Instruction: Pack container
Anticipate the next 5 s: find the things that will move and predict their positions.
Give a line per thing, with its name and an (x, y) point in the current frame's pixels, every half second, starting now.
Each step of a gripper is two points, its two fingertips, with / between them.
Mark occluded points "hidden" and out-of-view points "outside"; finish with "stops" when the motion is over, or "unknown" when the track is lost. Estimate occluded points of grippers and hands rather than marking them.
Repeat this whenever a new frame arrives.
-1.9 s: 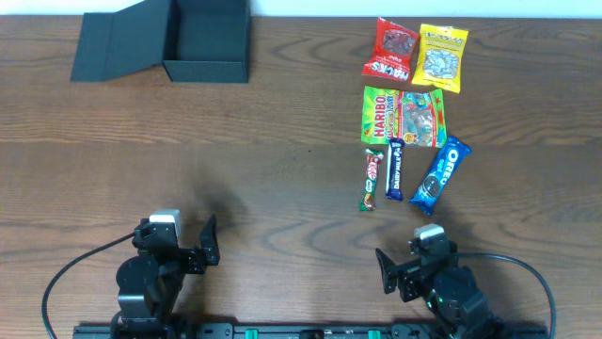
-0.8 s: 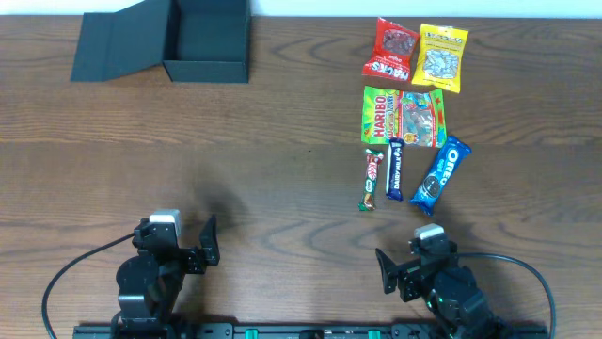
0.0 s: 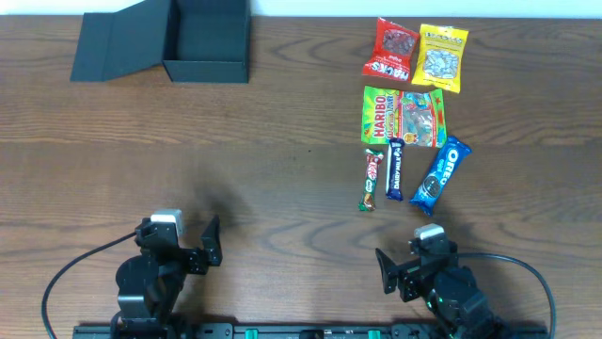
black box with hinged lid: (167, 40) (167, 40) (167, 40) (167, 40) (167, 40) (169, 77) (174, 104) stops
left gripper: (217, 215)/(158, 215) (229, 201)/(182, 190) (228, 153)/(177, 146) (227, 106)/(172, 102) (226, 58)/(167, 58) (228, 89)/(181, 87) (240, 105)/(186, 117) (248, 101)/(193, 129) (243, 100)/(197, 137) (217, 105)/(172, 151) (221, 121)/(188, 156)

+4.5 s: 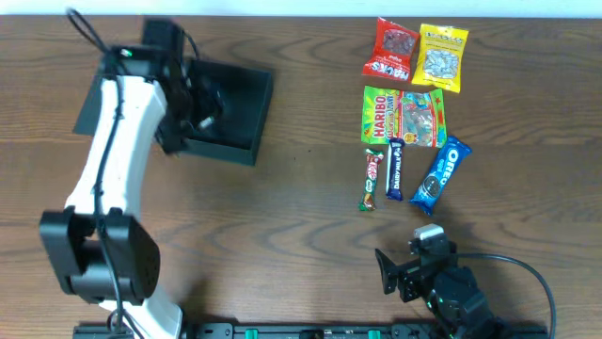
black box with hinged lid: (176, 108) (176, 107) (176, 106) (179, 105) (217, 104) (270, 107) (285, 112) (296, 114) stops
left gripper: (216, 104)/(171, 151) (221, 120)/(187, 156) (225, 136)/(203, 161) (229, 151)/(216, 166) (233, 151)/(217, 164) (241, 151)/(224, 154) (253, 153)/(234, 154) (262, 155)/(242, 155) (265, 155)/(245, 155) (275, 142)/(240, 142) (280, 124)/(229, 123)
right gripper: (377, 249)/(421, 235) (377, 249)/(421, 235) (377, 249)/(421, 235) (377, 249)/(421, 235) (377, 249)/(421, 235) (377, 249)/(421, 235) (377, 249)/(421, 235) (377, 249)/(421, 235) (377, 249)/(421, 235) (377, 249)/(421, 235) (365, 244)/(400, 229)

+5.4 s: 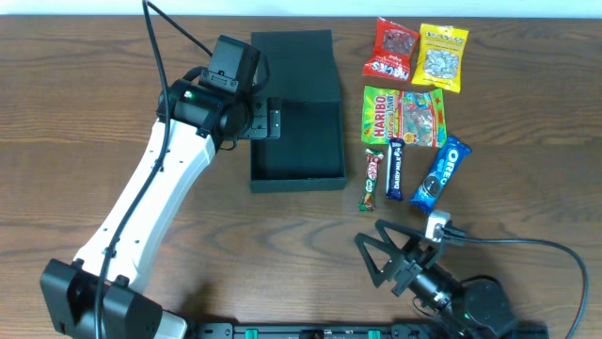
green Haribo bag: (404, 117) (404, 117) (404, 117) (405, 116) (407, 116) (409, 115) (380, 82) (302, 132) (277, 149) (281, 150) (284, 152)
left gripper: (278, 119)/(224, 117) (278, 114)/(224, 112) (278, 110)/(224, 108) (278, 109)/(224, 107) (276, 107)/(221, 106) (264, 100)/(207, 101) (233, 96)/(171, 104) (191, 121)/(126, 132) (178, 129)/(112, 141) stops
right gripper: (357, 235)/(378, 221) (368, 176)/(405, 173) (379, 117)/(431, 124) (390, 109)/(436, 117) (400, 109)/(434, 115) (401, 106)/(422, 111) (373, 71)/(394, 73) (298, 119)/(319, 125) (275, 137)/(295, 143) stops

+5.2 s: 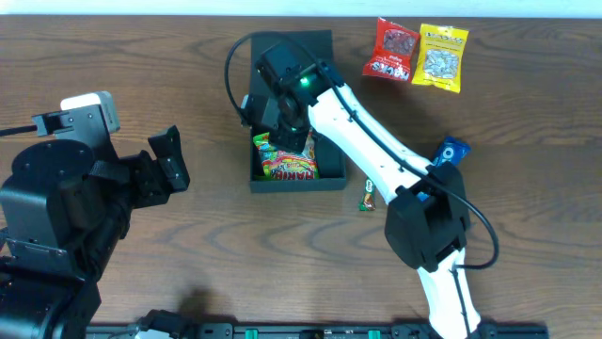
blue Oreo pack: (437, 173) (437, 173) (437, 173) (437, 173) (437, 173) (435, 167) (354, 136) (324, 132) (329, 143) stops
left gripper: (175, 127)/(111, 139) (175, 127)/(111, 139) (175, 127)/(111, 139) (177, 125)/(113, 136) (180, 123)/(116, 134) (181, 122)/(117, 133) (181, 122)/(117, 133) (181, 122)/(117, 133) (181, 122)/(118, 132) (186, 119)/(124, 127) (210, 115)/(149, 119)
right gripper: (276, 138)/(296, 145) (273, 150)/(294, 161) (325, 109)/(363, 111) (403, 131)/(455, 151) (422, 151)/(460, 172) (428, 153)/(451, 167) (345, 129)/(366, 131) (313, 127)/(335, 125) (312, 123)/(363, 122) (348, 64)/(399, 69) (374, 44)/(418, 50)

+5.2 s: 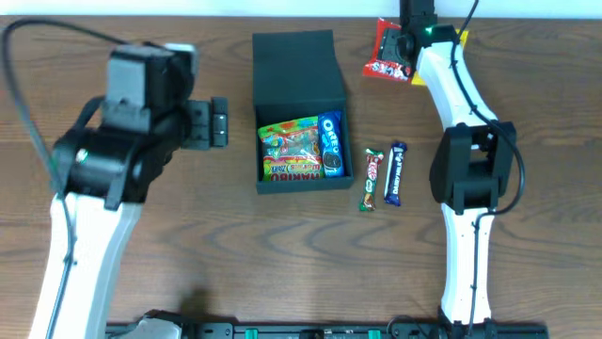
red Hacks candy bag: (391, 50) (393, 50) (396, 51) (406, 24) (350, 79) (294, 134) (289, 148) (289, 151) (285, 151) stops
left gripper: (226, 113)/(165, 115) (234, 113)/(174, 107) stops
right gripper: (381, 46)/(421, 52) (381, 42)/(415, 48) (385, 47)/(404, 51) (397, 26)/(417, 28) (342, 80)/(362, 81) (288, 133)/(307, 133) (270, 148)/(310, 149) (283, 131)/(325, 134) (284, 135)/(322, 135) (280, 145)/(312, 141) (394, 58)/(446, 66)

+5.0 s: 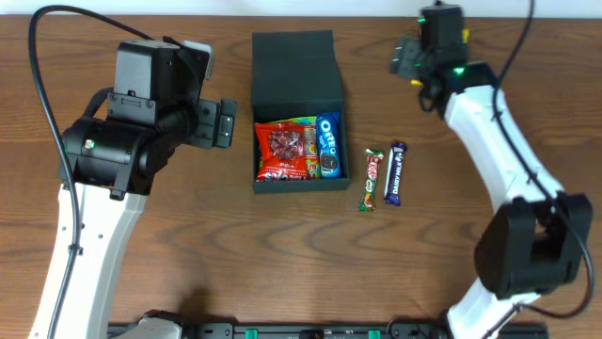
yellow candy bag: (440, 57) (440, 57) (443, 60) (447, 63) (447, 63) (446, 61) (452, 53) (443, 48) (369, 106) (376, 150) (293, 146)
left gripper: (235, 118)/(174, 111) (235, 118)/(174, 111) (235, 118)/(174, 111) (235, 118)/(174, 111) (235, 117)/(174, 110) (235, 115)/(174, 109) (235, 115)/(174, 110) (229, 122)/(167, 117) (206, 146)/(141, 146) stops
right gripper: (394, 58)/(446, 66) (415, 57)/(461, 66) (419, 57)/(457, 66) (429, 58)/(456, 65) (429, 33)/(475, 39) (431, 62)/(452, 67) (438, 53)/(458, 57) (428, 46)/(450, 49) (357, 98)/(380, 98) (362, 153)/(384, 154) (283, 153)/(303, 158)

